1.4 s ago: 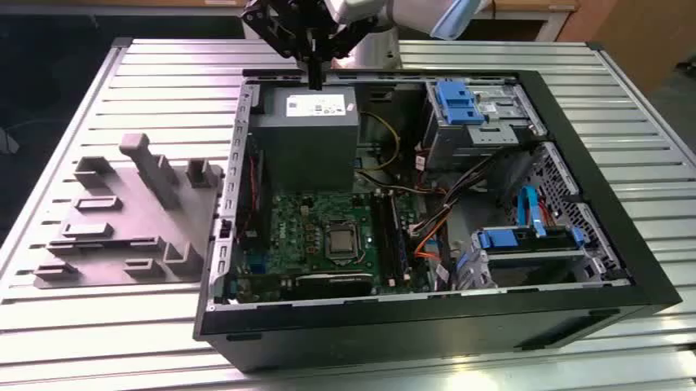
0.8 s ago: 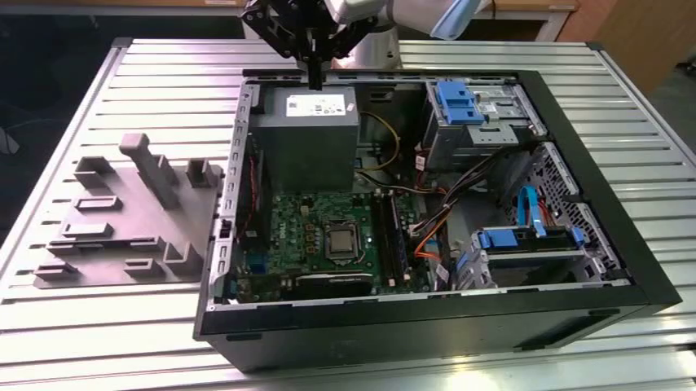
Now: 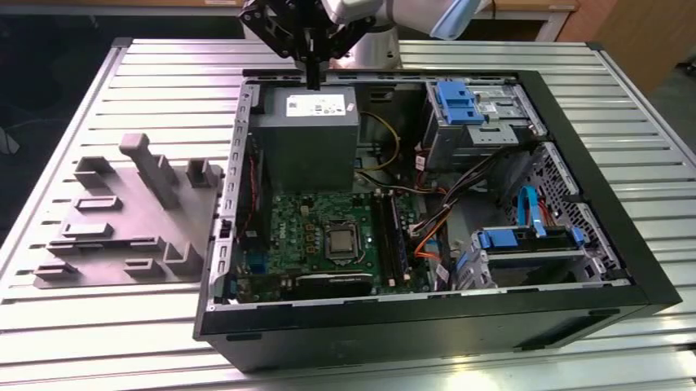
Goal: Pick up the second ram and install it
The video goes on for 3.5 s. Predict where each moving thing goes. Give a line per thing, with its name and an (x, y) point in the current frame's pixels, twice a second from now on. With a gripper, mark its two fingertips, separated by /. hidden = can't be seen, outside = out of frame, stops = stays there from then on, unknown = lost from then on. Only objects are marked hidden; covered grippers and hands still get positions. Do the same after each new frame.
gripper: (311, 89)/(311, 89) (306, 89)/(305, 89) (295, 90)/(294, 90) (279, 90)/(279, 90) (264, 90)/(264, 90) (250, 91)/(250, 91) (235, 91)/(235, 91) (219, 92)/(218, 92)

